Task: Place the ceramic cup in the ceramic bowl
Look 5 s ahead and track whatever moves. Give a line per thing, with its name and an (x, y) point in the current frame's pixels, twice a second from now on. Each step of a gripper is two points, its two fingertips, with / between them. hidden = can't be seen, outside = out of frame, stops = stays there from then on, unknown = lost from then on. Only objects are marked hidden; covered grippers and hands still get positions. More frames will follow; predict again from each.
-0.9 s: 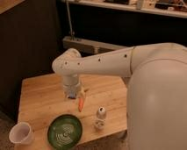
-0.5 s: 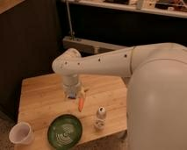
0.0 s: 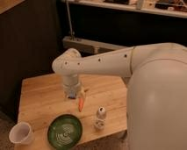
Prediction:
robot's right gripper: (64, 98)/(82, 96) (64, 98)/(82, 96) (64, 98)/(82, 96) (59, 99)/(78, 95) (27, 114)/(49, 105) (16, 118)/(39, 106) (20, 119)/(41, 107) (19, 125)/(39, 111) (19, 130)/(38, 115) (19, 130)/(38, 115) (21, 129)/(38, 116)

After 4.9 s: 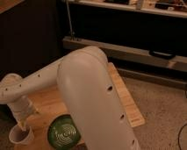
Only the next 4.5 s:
white ceramic cup: (21, 134) (25, 130) (24, 133) (19, 126) (34, 115) (55, 119) (59, 122) (62, 124) (61, 127) (60, 130)
robot's right gripper: (20, 130)/(38, 115) (27, 125)/(33, 120) (27, 126)/(29, 124) (25, 120)/(27, 118) (39, 109)/(41, 108) (60, 112)/(63, 111) (68, 117)/(70, 117) (67, 117)/(69, 117) (65, 120)/(67, 119) (58, 128)/(70, 117)

